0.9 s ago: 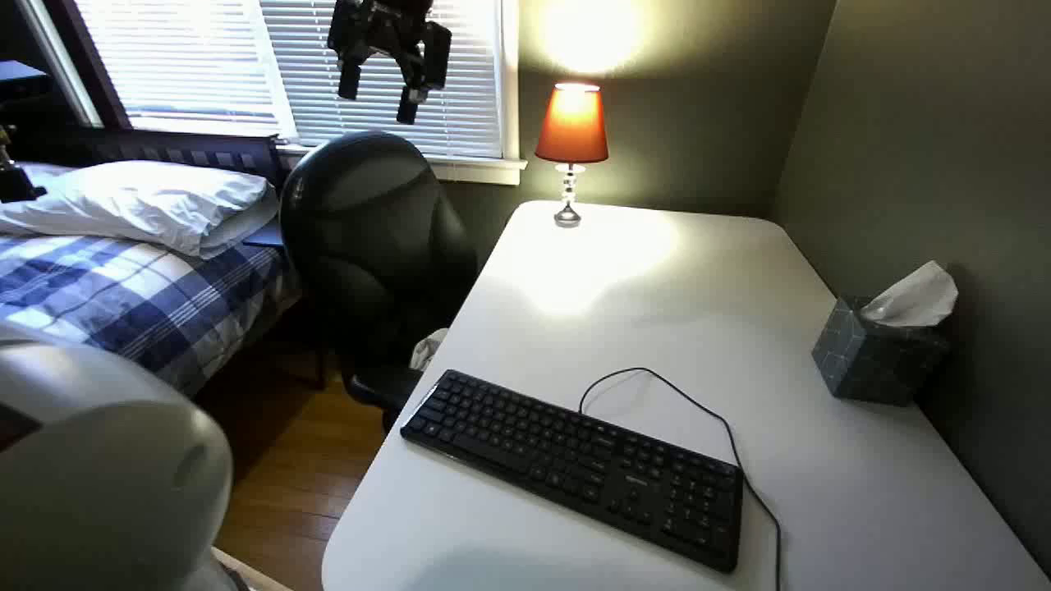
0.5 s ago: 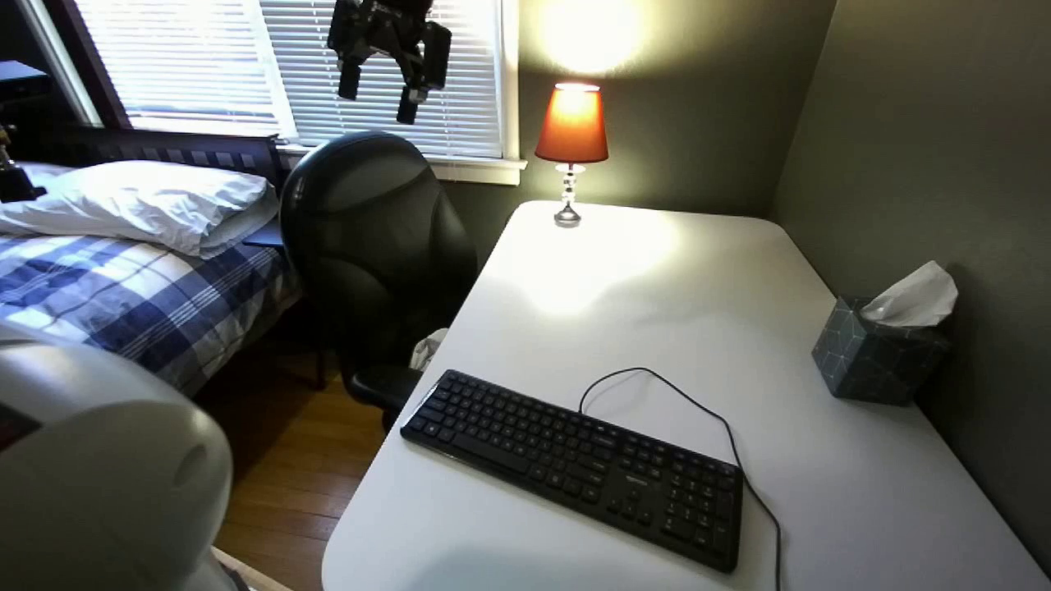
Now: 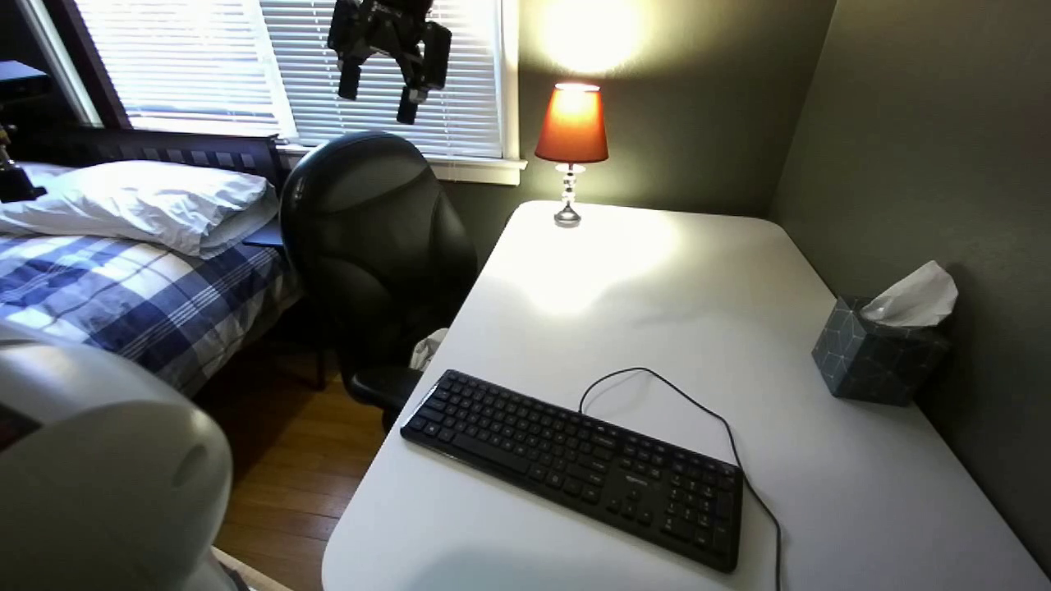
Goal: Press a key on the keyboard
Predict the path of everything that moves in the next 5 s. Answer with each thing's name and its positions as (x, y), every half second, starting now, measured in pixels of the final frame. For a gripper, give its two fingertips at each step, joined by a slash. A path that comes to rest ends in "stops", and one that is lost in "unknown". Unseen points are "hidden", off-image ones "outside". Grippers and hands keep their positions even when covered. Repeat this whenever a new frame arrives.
gripper: (408, 124)/(354, 101) (428, 146)/(375, 125) (455, 203)/(400, 190) (467, 258)/(410, 250) (470, 266)/(411, 258) (470, 303)/(412, 293) (468, 348)/(409, 336) (464, 367)/(408, 353) (448, 380)/(425, 373) (448, 386)/(447, 386) (455, 391)/(455, 391)

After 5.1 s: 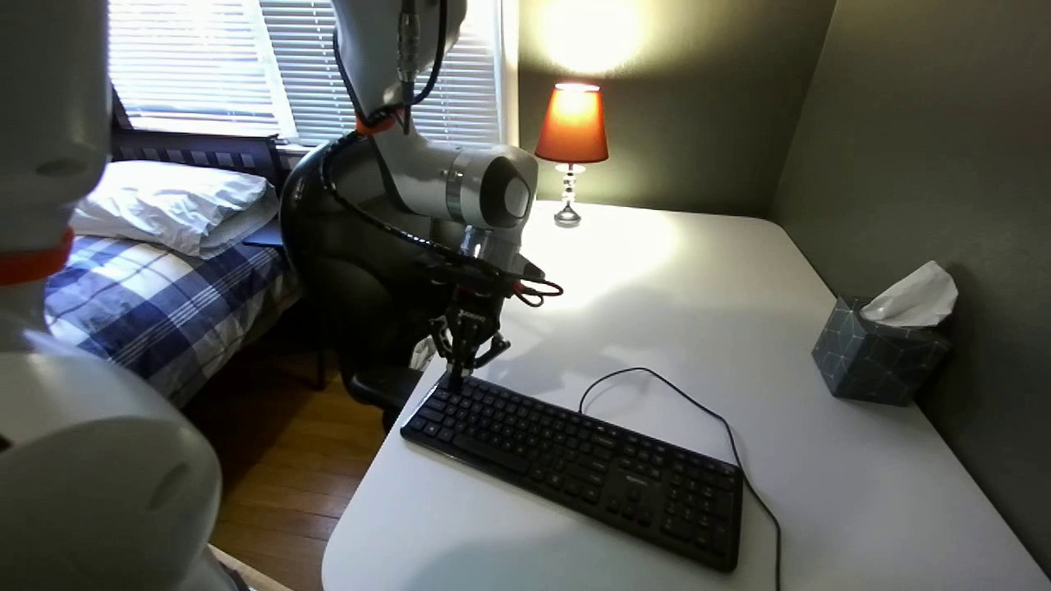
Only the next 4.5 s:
gripper: (457, 391)/(456, 391) (462, 390)/(462, 390) (464, 392)/(464, 392) (466, 393)/(465, 393) (467, 393)/(466, 393) (467, 393)/(466, 393) (467, 390)/(466, 390) (470, 383)/(456, 379) (486, 361)/(444, 351) (491, 339)/(438, 327)

